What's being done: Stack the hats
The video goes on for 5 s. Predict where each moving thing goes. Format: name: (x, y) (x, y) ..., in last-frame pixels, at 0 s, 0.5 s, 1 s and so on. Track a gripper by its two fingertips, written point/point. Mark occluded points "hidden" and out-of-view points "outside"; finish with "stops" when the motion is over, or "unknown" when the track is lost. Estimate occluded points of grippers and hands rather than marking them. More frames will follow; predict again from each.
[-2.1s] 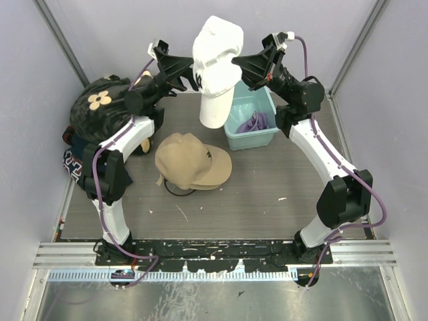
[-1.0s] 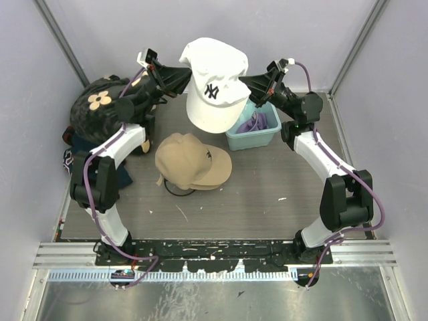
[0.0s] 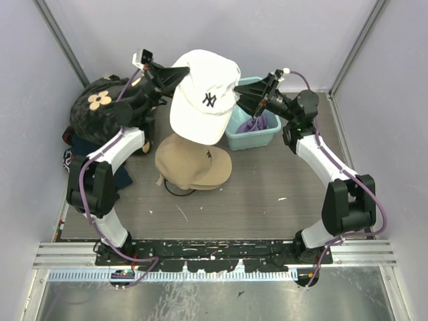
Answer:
white NY cap: (205, 96) (187, 73) (188, 67) (187, 66) (188, 68) (187, 70) (184, 75) (188, 74) (198, 57) (194, 63) (192, 66)
robot's left gripper: (188, 67)/(188, 67) (174, 50)/(174, 50) (184, 45)/(184, 45) (178, 42)/(178, 42) (181, 47)/(181, 47) (180, 49)/(180, 49) (174, 68)/(174, 66) (164, 109)/(166, 104) (147, 139)/(158, 130) (140, 162)/(146, 150) (152, 166)/(156, 155)
robot's right gripper: (235, 88)/(232, 96) (243, 94)/(238, 105) (219, 111)/(213, 124) (224, 105)/(216, 118) (219, 99)/(211, 112) (212, 101)/(209, 104) (219, 94)/(218, 95) (223, 82)/(223, 83) (235, 63)/(235, 63) (232, 68)/(232, 68) (232, 69)/(232, 69)

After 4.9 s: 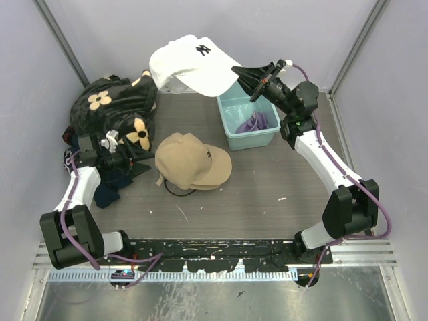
white NY cap: (193, 66) (192, 68) (191, 72) (188, 87) (181, 111) (177, 134) (179, 150) (189, 156) (192, 162) stops
robot's left gripper: (151, 166)/(155, 155) (157, 165)/(161, 155) (161, 159)/(163, 154) (164, 159)/(164, 159) (164, 159)/(164, 159) (165, 159)/(165, 159) (166, 159)/(166, 159) (168, 160)/(168, 160) (169, 162)/(169, 162) (167, 162)/(167, 162) (154, 155)/(155, 150)
robot's right gripper: (232, 69)/(232, 69) (232, 69)/(231, 70) (231, 73)/(230, 74) (227, 84)/(227, 85) (207, 106)/(206, 106) (199, 135)/(199, 135) (219, 143)/(219, 144) (223, 157)/(223, 157) (229, 167)/(229, 168) stops

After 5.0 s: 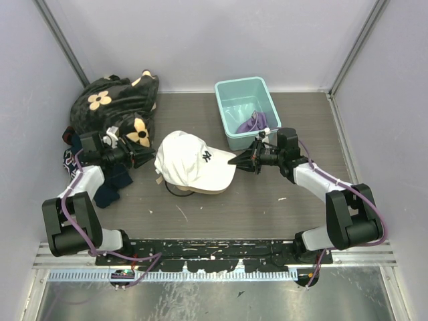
purple LA cap: (253, 124) (253, 124) (253, 124) (253, 124) (253, 124) (253, 124) (253, 124) (250, 123) (248, 122) (245, 114) (241, 85)
robot's left gripper: (154, 155)/(155, 150) (162, 159)/(163, 154) (169, 161)/(169, 161) (171, 168)/(171, 168) (169, 166)/(169, 166) (167, 164)/(169, 161) (160, 161)/(165, 153) (154, 158)/(160, 148) (149, 155)/(156, 145) (138, 147)/(144, 136) (133, 126)/(138, 112)
robot's right gripper: (229, 164)/(229, 165) (229, 163)/(229, 164) (229, 164)/(229, 164) (233, 168)/(233, 168) (233, 164)/(235, 170) (236, 157)/(241, 164) (243, 123)/(258, 131) (246, 122)/(265, 127) (248, 126)/(260, 128) (256, 102)/(257, 102) (267, 75)/(268, 75)

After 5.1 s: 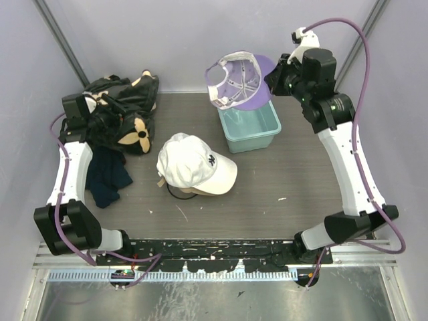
purple LA cap: (241, 81) (221, 97) (221, 92) (209, 96) (202, 109) (209, 108) (220, 89) (222, 60) (221, 47) (220, 51) (218, 53)
robot's left gripper: (135, 123)/(140, 107) (154, 83)/(155, 64) (178, 76)/(173, 50) (197, 84)/(194, 58) (201, 87)/(199, 61) (207, 80)/(207, 80) (215, 71)/(215, 71) (217, 34)/(217, 34) (215, 28)/(215, 28) (216, 38)/(216, 38) (213, 34)/(213, 34)
robot's right gripper: (266, 78)/(267, 78) (246, 89)/(247, 89) (240, 87)/(241, 86) (220, 95)/(221, 94) (217, 109)/(218, 108) (219, 111)/(219, 110) (216, 117)/(234, 105) (238, 89)/(256, 91) (237, 90)/(229, 103) (249, 88)/(236, 98) (245, 85)/(232, 97)

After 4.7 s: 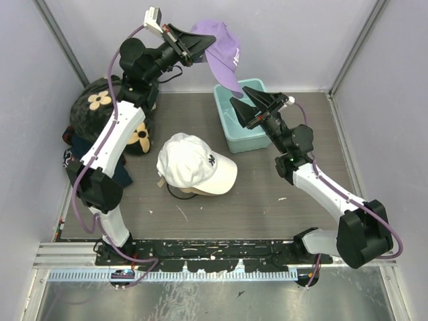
purple LA cap: (219, 54) (218, 52) (217, 50) (219, 55) (224, 54) (219, 52) (214, 56) (214, 55) (213, 60) (194, 96) (178, 126)
robot's left gripper: (214, 38)/(214, 38) (214, 36)/(214, 36) (211, 43)/(211, 43) (209, 60)/(209, 60) (184, 87)/(184, 82) (159, 144)/(163, 134) (144, 167)/(150, 156) (153, 171)/(158, 160) (164, 170)/(168, 159) (168, 165)/(169, 163) (170, 164)/(171, 163)
robot's right gripper: (244, 87)/(231, 97) (244, 84)/(233, 93) (241, 80)/(234, 86) (244, 82)/(244, 82) (259, 75)/(258, 75) (250, 64)/(249, 65) (247, 67)/(247, 68) (247, 64)/(247, 65) (246, 67)/(246, 68) (227, 102)/(227, 103) (204, 127)/(204, 128)

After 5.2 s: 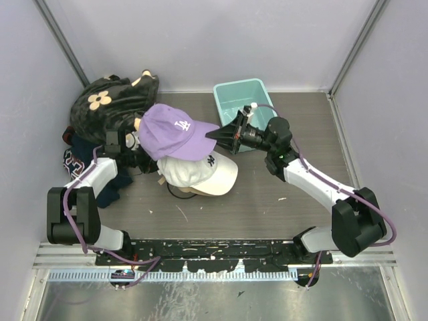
purple LA cap: (174, 133) (183, 148) (191, 159) (193, 161) (191, 161) (191, 160) (191, 160) (191, 160) (192, 160) (193, 165) (195, 168)
robot's left gripper: (171, 164)/(171, 163) (171, 162)/(172, 162) (172, 162)/(173, 162) (171, 164)/(172, 164) (155, 158)/(156, 153) (156, 157)/(157, 150) (156, 156)/(157, 149) (158, 161)/(158, 157) (162, 159)/(162, 159) (164, 169)/(164, 169) (165, 173)/(165, 173)
robot's right gripper: (206, 136)/(206, 136) (212, 153)/(212, 154) (222, 168)/(222, 169) (223, 170)/(223, 170) (221, 167)/(221, 167) (221, 167)/(221, 167) (221, 167)/(221, 167) (221, 167)/(221, 167) (221, 167)/(222, 167) (223, 171)/(223, 171) (227, 176)/(227, 176)

